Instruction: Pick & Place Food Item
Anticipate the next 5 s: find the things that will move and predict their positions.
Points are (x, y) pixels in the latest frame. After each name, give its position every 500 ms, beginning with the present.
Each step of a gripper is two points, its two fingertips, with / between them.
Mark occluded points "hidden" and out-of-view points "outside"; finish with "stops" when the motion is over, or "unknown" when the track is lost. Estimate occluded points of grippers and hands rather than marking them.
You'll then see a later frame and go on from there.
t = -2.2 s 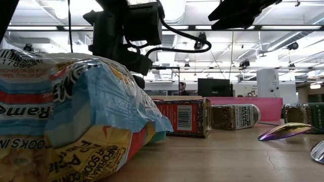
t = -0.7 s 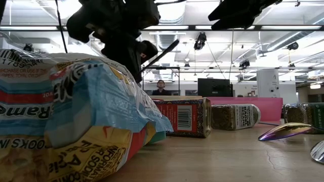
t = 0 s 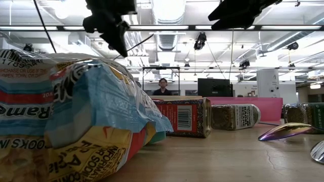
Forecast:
robot's left gripper: (126, 57)/(126, 57) (111, 74)/(111, 74) (104, 92)/(104, 92) (100, 105)/(100, 105) (100, 114)/(99, 114) (98, 119)/(98, 119) (98, 118)/(97, 119) (97, 113)/(95, 114) (100, 107)/(99, 108) (104, 91)/(102, 92) (104, 67)/(99, 67)

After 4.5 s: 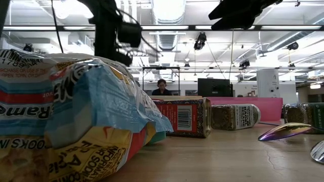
yellow ramen packet: hidden hidden hidden hidden hidden hidden hidden hidden (111, 81) (121, 58) (134, 25)
robot's left gripper: (104, 91)/(102, 92) (104, 67)/(99, 67) (97, 70)/(86, 73) (91, 98)/(81, 108) (85, 106)/(75, 119) (82, 110)/(75, 118) (78, 114)/(77, 115) (85, 105)/(85, 106) (101, 81)/(101, 81) (122, 28)/(122, 28) outside
robot's right gripper: (208, 19)/(211, 30) (208, 18)/(210, 29) (208, 15)/(211, 30) (209, 18)/(212, 33) (209, 18)/(212, 33) (209, 18)/(212, 33) (209, 18)/(212, 33) (210, 19)/(212, 34) (218, 14)/(211, 30) outside/(205, 10) outside

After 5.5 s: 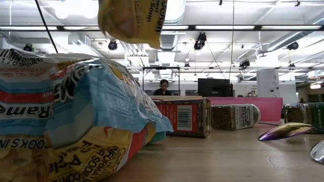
yellow ramen packet: (133, 9) (141, 0) (140, 3) (140, 3) (141, 3) (151, 9) (186, 34) (207, 53) (228, 72) (237, 87) (244, 97)
robot's left gripper: outside outside outside outside outside outside (97, 10)/outside (95, 11)/outside (93, 15)/outside (93, 15)/outside (92, 19)/(88, 2)
robot's right gripper: outside outside outside outside outside outside (180, 25)/(182, 26) (209, 51)/(211, 50) (218, 67)/(219, 65) (228, 83)/(228, 80) (234, 103)/(233, 100)

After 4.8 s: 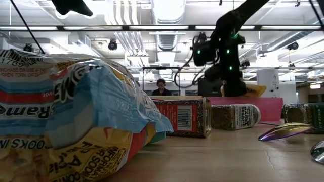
robot's left gripper: (93, 15)/outside (91, 21)/(87, 4) (97, 22)/(95, 8) (104, 22)/(102, 8) (102, 23)/(101, 10) (102, 24)/(100, 10) (100, 25)/(97, 11) (100, 25)/(97, 11) (100, 26)/(96, 12) (99, 28)/(95, 14) (99, 28)/(95, 14)
robot's right gripper: (233, 97)/(232, 94) (233, 105)/(232, 101) (233, 105)/(232, 102) (231, 102)/(232, 99) (233, 106)/(234, 100) (234, 103)/(236, 96) (229, 80)/(233, 79) (249, 64)/(243, 69) (289, 79)/(271, 83) (303, 86)/(277, 92) outside/(296, 120)

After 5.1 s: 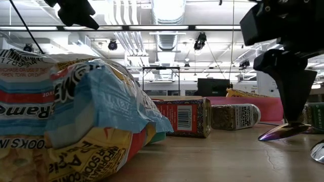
iridescent spoon: (302, 131) (302, 131) (302, 131) (291, 124) (274, 98) (226, 52) (179, 21) (164, 7) (160, 2) (155, 2) (150, 2)
robot's left gripper: (99, 28)/(95, 14) (98, 28)/(94, 14) (98, 28)/(94, 14) (98, 28)/(94, 14) (100, 27)/(97, 13) (109, 18)/(107, 10) (112, 23)/(115, 20) (132, 17)/(132, 6) outside outside outside
robot's right gripper: outside/(294, 121) outside/(297, 126) outside/(301, 136) (309, 146)/(308, 146) (268, 103)/(267, 102) (201, 38)/(201, 39) (167, 19)/(167, 19) outside outside outside outside

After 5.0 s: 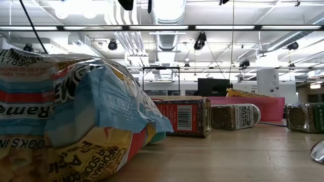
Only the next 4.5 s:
iridescent spoon: (150, 2) (150, 2) (147, 2) (135, 3) (119, 7) hidden hidden hidden hidden hidden
robot's left gripper: outside outside outside outside (110, 29)/(110, 29) (92, 69)/(92, 69) (89, 92)/(89, 92) (85, 105)/(85, 105) stops
robot's right gripper: outside outside outside outside (145, 9)/(148, 20) (153, 29)/(155, 38) (156, 34)/(157, 42) stops

